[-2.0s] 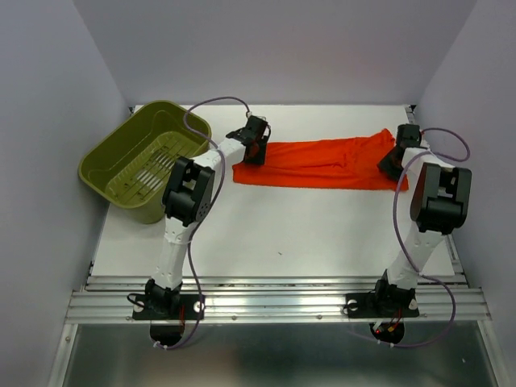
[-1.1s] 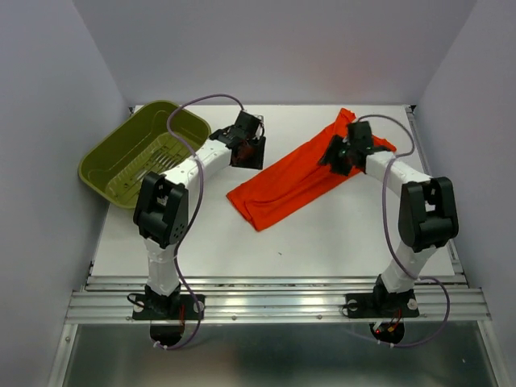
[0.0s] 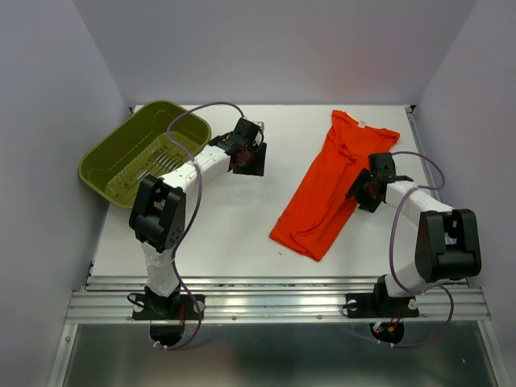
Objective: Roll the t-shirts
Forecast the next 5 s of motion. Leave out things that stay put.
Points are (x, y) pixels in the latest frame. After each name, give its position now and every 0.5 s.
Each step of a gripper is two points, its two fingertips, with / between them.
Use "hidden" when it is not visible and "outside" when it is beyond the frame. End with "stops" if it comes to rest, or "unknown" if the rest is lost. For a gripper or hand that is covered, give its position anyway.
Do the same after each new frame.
orange t-shirt: (332, 184) (331, 183) (328, 182) (316, 179) (304, 176) stops
robot's left gripper: (249, 173)/(263, 174) (263, 177)/(276, 179) (260, 176)/(274, 178) (253, 174)/(267, 176) (263, 168)/(276, 169) (283, 178)/(295, 177) (279, 192)/(291, 191) (278, 191)/(290, 191) (275, 194)/(287, 193) (285, 224)/(298, 226) (285, 230)/(297, 231)
robot's right gripper: (345, 198)/(357, 206) (353, 151)/(365, 159) (337, 140)/(348, 147) (290, 134)/(303, 138) (318, 135)/(332, 141) (325, 212)/(335, 217) (319, 226)/(328, 229) (326, 231)/(326, 231) (325, 229)/(334, 231) (324, 234)/(332, 236) (329, 237)/(329, 237)

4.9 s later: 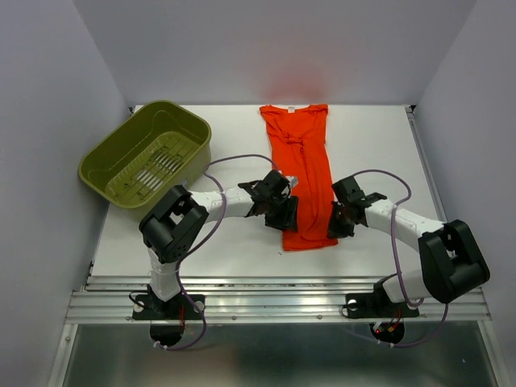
robot's left gripper: (285, 229)/(297, 231) (284, 231)/(295, 232) (284, 231)/(295, 232) (283, 231)/(295, 233) (283, 231)/(294, 233) (282, 231)/(293, 233) (270, 234)/(282, 237) (268, 221)/(280, 223) (260, 226)/(273, 227) (260, 251)/(273, 252) (266, 252)/(276, 251)
robot's right gripper: (329, 236)/(329, 236) (332, 236)/(332, 236) (334, 237)/(334, 237) (337, 239)/(337, 239) (345, 239)/(345, 239) (348, 241)/(348, 241) (340, 235)/(348, 239) (319, 231)/(321, 232) (315, 235)/(317, 236) (327, 245)/(334, 248) (328, 250)/(334, 252)

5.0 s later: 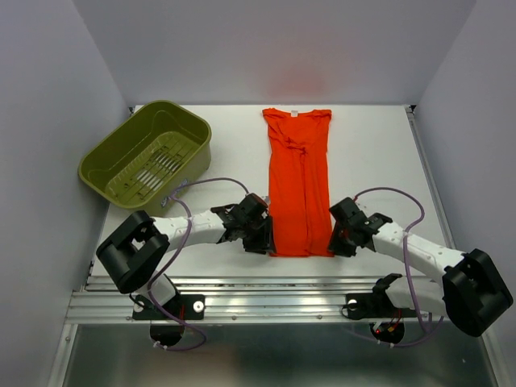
orange t-shirt: (299, 182) (299, 182) (299, 178) (299, 173) (299, 170) (299, 168) stops
robot's left gripper: (266, 252)/(276, 251) (272, 252)/(272, 252) (274, 241)/(274, 241) (276, 228)/(276, 228) (272, 218)/(272, 218) (271, 215)/(271, 215) (258, 208)/(268, 206) (277, 211)/(283, 211) (273, 219)/(275, 219) (265, 217)/(268, 217) (252, 222)/(267, 220)
robot's right gripper: (328, 250)/(334, 252) (331, 251)/(331, 251) (332, 235)/(332, 235) (329, 222)/(329, 222) (329, 216)/(329, 216) (330, 212)/(330, 212) (325, 196)/(337, 200) (322, 215)/(322, 215) (314, 215)/(314, 215) (320, 207)/(322, 208) (320, 220)/(332, 229)

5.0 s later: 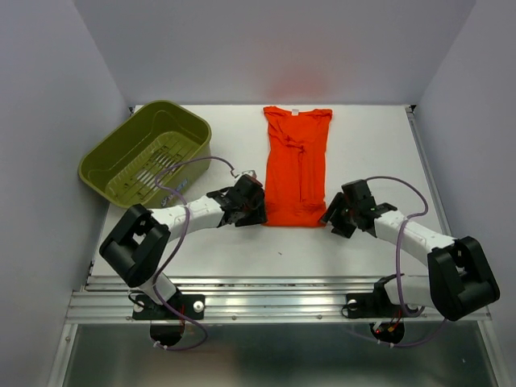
orange t-shirt: (297, 166) (297, 166) (296, 168) (295, 172) (293, 177) (292, 180) stops
robot's left gripper: (252, 222)/(267, 220) (258, 224)/(268, 222) (265, 222)/(265, 222) (262, 227)/(262, 227) (262, 231)/(262, 231) (258, 237)/(260, 237) (260, 214)/(265, 214) (270, 219)/(271, 219) (265, 216)/(265, 216) (262, 220)/(263, 220) (255, 215)/(260, 215)
robot's right gripper: (320, 220)/(332, 229) (321, 222)/(326, 227) (324, 224)/(324, 224) (325, 227)/(325, 227) (328, 233)/(328, 233) (329, 233)/(336, 238) (317, 216)/(317, 216) (313, 220)/(313, 220) (308, 211)/(308, 211) (300, 221)/(300, 221) (312, 212)/(312, 212)

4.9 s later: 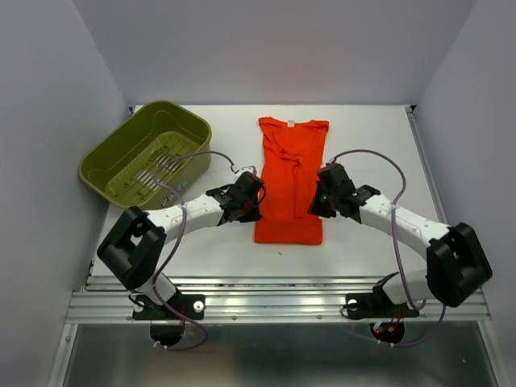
orange t-shirt: (291, 181) (291, 181) (291, 181) (291, 181) (291, 180) (291, 176) (291, 172) stops
robot's left gripper: (256, 217)/(259, 217) (245, 238)/(259, 236) (250, 239)/(259, 238) (256, 238)/(256, 238) (259, 232)/(259, 232) (258, 223)/(258, 223) (259, 210)/(259, 210) (260, 204)/(262, 204) (247, 195)/(264, 192) (275, 198)/(275, 198) (271, 199)/(271, 199)
robot's right gripper: (309, 211)/(309, 211) (316, 238)/(325, 242) (315, 243)/(322, 246) (318, 243)/(318, 243) (319, 236)/(319, 236) (320, 226)/(320, 226) (321, 210)/(321, 210) (321, 207)/(321, 207) (315, 196)/(326, 200) (316, 198)/(316, 198) (314, 203)/(314, 203)

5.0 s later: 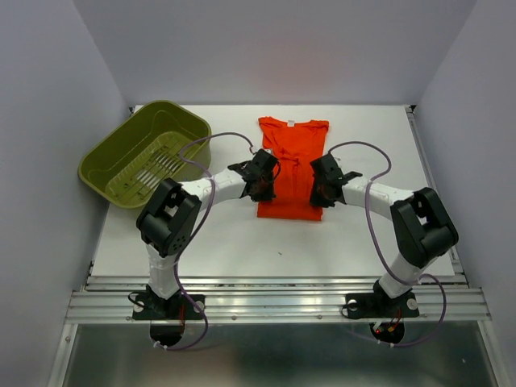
robot's left gripper: (271, 199)/(271, 199) (269, 189)/(269, 189) (265, 204)/(265, 204) (268, 193)/(268, 193) (285, 206)/(285, 206) (277, 201)/(277, 201) (267, 205)/(267, 205) (262, 201)/(262, 201) (262, 198)/(262, 198) (262, 206)/(262, 206) (265, 214)/(265, 214)
robot's right gripper: (314, 203)/(314, 203) (308, 192)/(308, 192) (301, 203)/(301, 203) (312, 191)/(312, 191) (317, 207)/(317, 207) (314, 195)/(314, 195) (307, 207)/(307, 207) (310, 182)/(310, 182) (315, 187)/(315, 187) (317, 180)/(317, 180) (315, 176)/(315, 176)

